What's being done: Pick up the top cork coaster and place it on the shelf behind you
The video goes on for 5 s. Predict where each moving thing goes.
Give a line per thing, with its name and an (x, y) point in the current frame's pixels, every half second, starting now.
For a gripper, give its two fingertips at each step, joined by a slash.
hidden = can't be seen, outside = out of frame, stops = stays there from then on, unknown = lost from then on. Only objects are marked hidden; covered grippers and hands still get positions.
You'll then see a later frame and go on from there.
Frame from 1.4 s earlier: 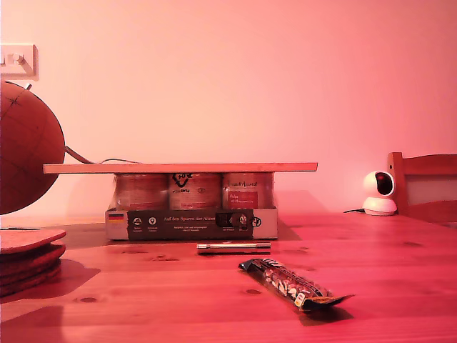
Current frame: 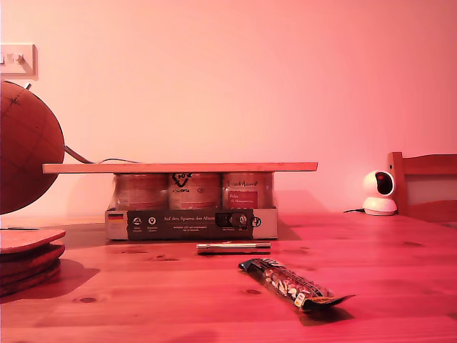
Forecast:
square cork coaster: (16, 239) (16, 239) (16, 239) (16, 239) (17, 239) (17, 233) (17, 209) (22, 185) (96, 125) (174, 108) (199, 108)
black robot gripper: outside outside outside (10, 247)/(3, 254) (23, 246)/(17, 260) (27, 235)/(23, 246) (28, 190)/(24, 196) (32, 156)/(28, 159) (90, 80)/(87, 84) (157, 70)/(153, 75) (178, 86)/(174, 91)

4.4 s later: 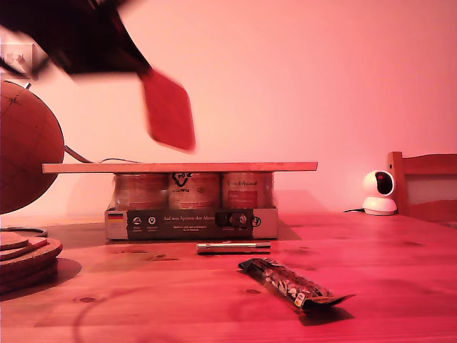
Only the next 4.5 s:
square cork coaster: (169, 110) (196, 101) (211, 134) (200, 144) (202, 149) (208, 157) (211, 161) stops
black robot gripper: (152, 69)/(149, 74) (174, 78)/(170, 83) (191, 119)/(189, 125) (183, 131)/(180, 136) (188, 126)/(179, 143) (192, 132)/(176, 150) (164, 108)/(148, 116) (116, 70)/(110, 74) (71, 75)/(68, 79) (17, 76)/(14, 81)

